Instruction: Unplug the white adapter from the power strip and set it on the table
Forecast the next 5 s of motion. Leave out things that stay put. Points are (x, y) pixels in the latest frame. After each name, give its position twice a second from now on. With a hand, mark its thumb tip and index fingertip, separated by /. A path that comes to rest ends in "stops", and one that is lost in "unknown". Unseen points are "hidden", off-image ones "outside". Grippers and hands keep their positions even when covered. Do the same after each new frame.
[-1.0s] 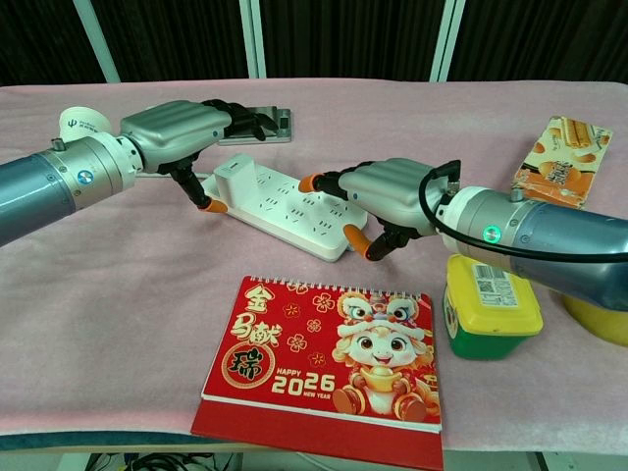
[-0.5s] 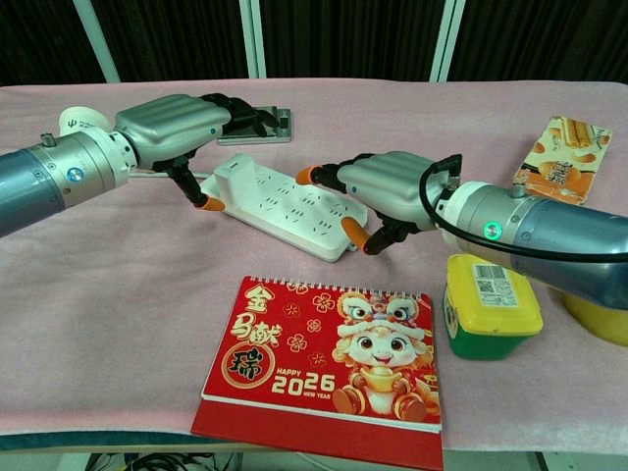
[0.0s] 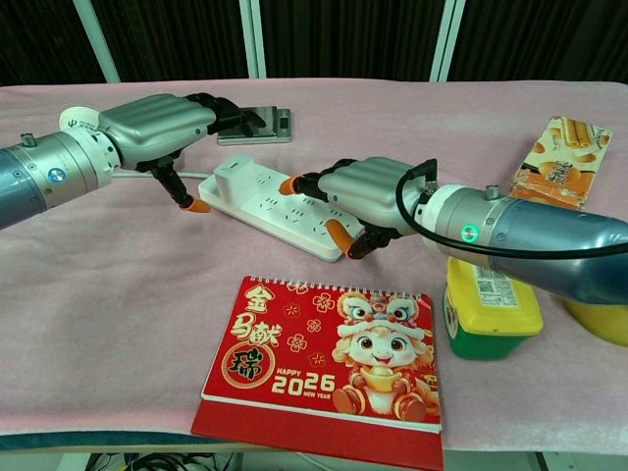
left robot hand: (209, 209)/(265, 126) (213, 215)/(269, 136) (219, 217)/(275, 146) (229, 210)/(276, 159) (230, 210)/(273, 166) (229, 212)/(266, 173) (231, 209)/(264, 176) (234, 215)/(268, 180) (237, 214)/(264, 184) (237, 214)/(259, 188) (237, 205)/(261, 183)
right robot hand: (329, 223)/(281, 190) (327, 228)/(280, 202) (328, 233)/(285, 211) (329, 234)/(287, 213) (331, 234)/(289, 213) (335, 234)/(293, 213) (337, 234)/(294, 213) (338, 234)/(295, 213) stops

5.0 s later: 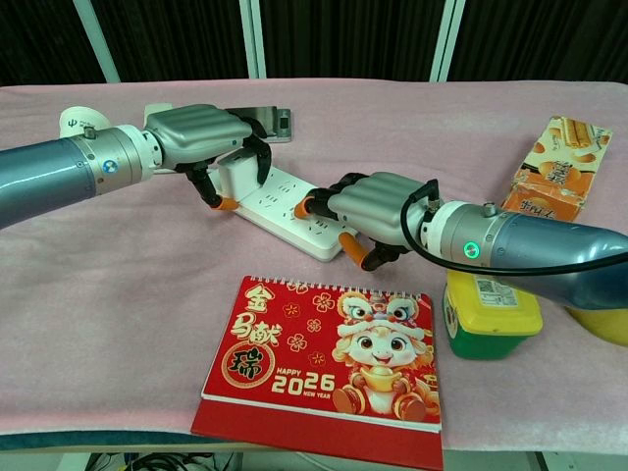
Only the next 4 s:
white plug adapter: (238, 174) (238, 169) (237, 167) (232, 162) (225, 144) (203, 127) (136, 168) (70, 230) (49, 232)
white paper cup: (83, 138) (84, 139) (84, 139) (90, 137) (101, 133) stops
left robot hand: (237, 205)/(261, 183) (234, 199)/(260, 180) (232, 195)/(259, 177) (230, 191)/(254, 170) (228, 175)/(247, 149) (210, 161)/(228, 131) (142, 201)/(166, 164) (75, 258)/(115, 185) (60, 256)/(101, 159)
right robot hand: (341, 235)/(296, 213) (341, 237)/(294, 214) (343, 238)/(294, 215) (345, 239)/(295, 217) (347, 241)/(296, 218) (362, 206)/(315, 181) (425, 134)/(385, 102) (527, 121)/(485, 80) outside

